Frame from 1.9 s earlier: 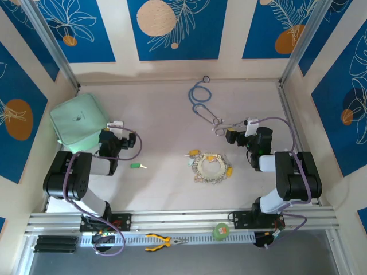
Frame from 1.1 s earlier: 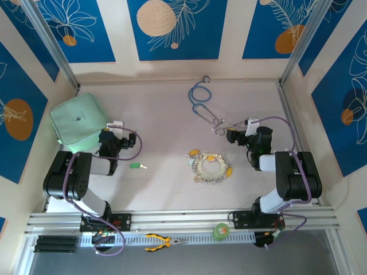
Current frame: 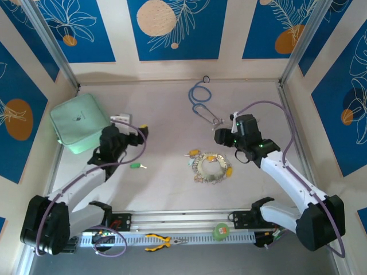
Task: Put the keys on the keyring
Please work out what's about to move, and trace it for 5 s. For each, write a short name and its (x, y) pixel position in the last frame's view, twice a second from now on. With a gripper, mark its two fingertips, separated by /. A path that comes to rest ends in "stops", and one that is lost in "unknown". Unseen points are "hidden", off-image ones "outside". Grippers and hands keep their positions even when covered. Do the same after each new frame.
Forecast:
robot's left gripper: (126, 123)/(144, 125) (156, 150)/(172, 152) (169, 156)/(181, 160) (169, 158)/(181, 159) (165, 156)/(178, 157) (156, 154)/(169, 153) (146, 155)/(158, 153) stops
robot's right gripper: (218, 134)/(230, 134) (203, 166)/(211, 165) (202, 162)/(207, 162) (195, 170)/(201, 169) (188, 170)/(195, 169) (190, 160)/(196, 158) (190, 168)/(194, 165) (193, 167)/(196, 163) (196, 162)/(197, 160) (197, 159)/(197, 159) (196, 163)/(196, 163)

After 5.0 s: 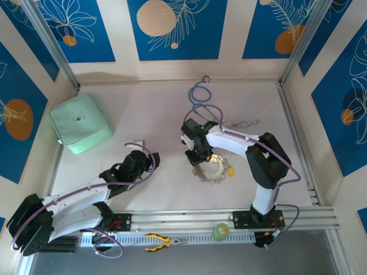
metal keyring disc with yellow-tagged keys: (211, 168) (210, 168) (209, 168) (208, 168) (207, 168) (207, 168) (202, 163) (190, 152) (185, 153) (188, 159) (182, 162)
robot's left gripper: (144, 156)/(156, 154) (144, 156)/(156, 155) (144, 156)/(156, 155) (144, 156)/(156, 155) (144, 156)/(156, 155) (144, 155)/(155, 154) (145, 146)/(158, 149) (159, 128)/(170, 138) (177, 141)/(179, 148) (178, 146)/(180, 152) (179, 150)/(181, 155)
robot's right gripper: (196, 163)/(196, 163) (194, 164)/(194, 164) (193, 165)/(195, 164) (192, 165)/(193, 165) (190, 167)/(192, 166) (191, 165)/(191, 165) (191, 151)/(191, 151) (188, 136)/(188, 136) (187, 141)/(187, 141) (186, 150)/(186, 150) (184, 154)/(184, 154)

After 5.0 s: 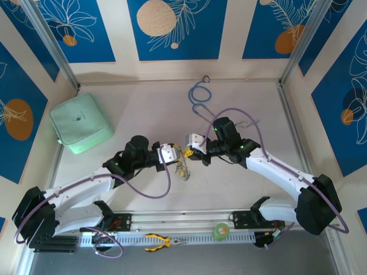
metal keyring disc with yellow-tagged keys: (182, 162) (182, 164) (183, 165) (179, 164) (176, 163) (174, 162) (173, 166) (172, 166) stops
robot's left gripper: (179, 150)/(181, 155) (180, 154)/(181, 157) (180, 156)/(180, 156) (172, 147)/(172, 148) (169, 149)/(170, 149) (170, 156)/(171, 156) (172, 160)/(172, 159) stops
robot's right gripper: (184, 154)/(184, 154) (183, 155)/(183, 154) (182, 157)/(182, 154) (187, 151)/(188, 143) (176, 173)/(177, 167) (184, 180)/(185, 174) (183, 174)/(184, 169) (178, 166)/(180, 161) (176, 164)/(177, 159) (175, 163)/(177, 158) (176, 160)/(176, 160)

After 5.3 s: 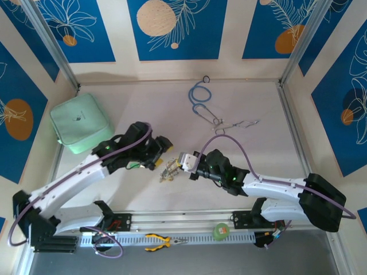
metal keyring disc with yellow-tagged keys: (171, 168) (177, 171) (181, 173) (180, 176) (178, 177) (178, 174) (165, 156) (138, 141) (111, 132) (106, 133) (106, 133)
robot's left gripper: (162, 160)/(171, 148) (155, 136)/(164, 144) (174, 159)/(175, 168) (178, 163)/(178, 169) (178, 165)/(178, 166) (178, 162)/(178, 163) (165, 145)/(166, 145) (124, 123)/(125, 123) (99, 123)/(99, 123) (91, 123)/(91, 123) (91, 123)/(91, 123)
robot's right gripper: (178, 159)/(178, 159) (183, 158)/(183, 158) (185, 164)/(185, 164) (182, 166)/(182, 166) (181, 166)/(181, 166) (183, 165)/(183, 158) (197, 144)/(202, 136) (187, 133)/(193, 130) (150, 156)/(156, 151) (136, 160)/(145, 158) (136, 163)/(144, 162)

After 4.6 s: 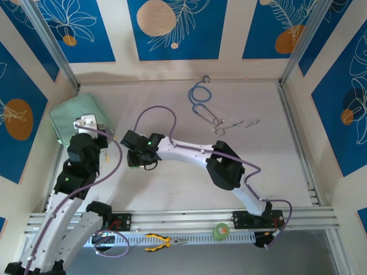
metal keyring disc with yellow-tagged keys: (104, 136) (107, 132) (107, 131) (108, 131) (116, 133) (142, 144) (160, 155) (160, 157) stops
key with green tag: (138, 166) hidden hidden hidden hidden (188, 165) (199, 169) (195, 171) hidden hidden hidden
robot's left gripper: (91, 123)/(91, 123) (91, 123)/(91, 123) (91, 123)/(92, 123) (91, 123)/(92, 123) (100, 122)/(101, 122) (140, 128)/(140, 128) (154, 142)/(155, 142) stops
robot's right gripper: (134, 161)/(143, 159) (137, 163)/(144, 163) (138, 164)/(142, 164) (140, 165)/(140, 165) (157, 160)/(157, 160) (201, 157)/(201, 157) (200, 166)/(200, 166) (195, 170)/(196, 170) (191, 171)/(194, 170) stops

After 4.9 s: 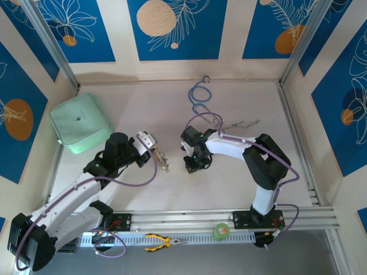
metal keyring disc with yellow-tagged keys: (161, 158) (164, 160) (168, 163) (172, 166) (172, 167) (172, 167) (172, 168) (173, 169) (173, 168) stops
key with green tag: hidden hidden hidden (180, 163) (178, 162) (176, 162) (174, 161) (173, 162) (174, 161) (176, 161) (177, 162)
robot's left gripper: (155, 144)/(155, 145) (155, 144)/(155, 145) (164, 151)/(164, 152) (170, 157)/(170, 158) (172, 157)/(172, 158) (172, 158)/(172, 158) (172, 158)/(172, 158) (172, 159)/(172, 159) (172, 157)/(172, 157) (173, 156)/(173, 156) (175, 157)/(175, 157)
robot's right gripper: (191, 171)/(193, 170) (192, 167)/(192, 167) (188, 159)/(188, 159) (181, 158)/(181, 158) (177, 158)/(177, 158) (177, 157)/(177, 157) (176, 157)/(176, 157) (175, 157)/(175, 157) (178, 153)/(178, 153) (180, 157)/(182, 149) (179, 162)/(179, 157)

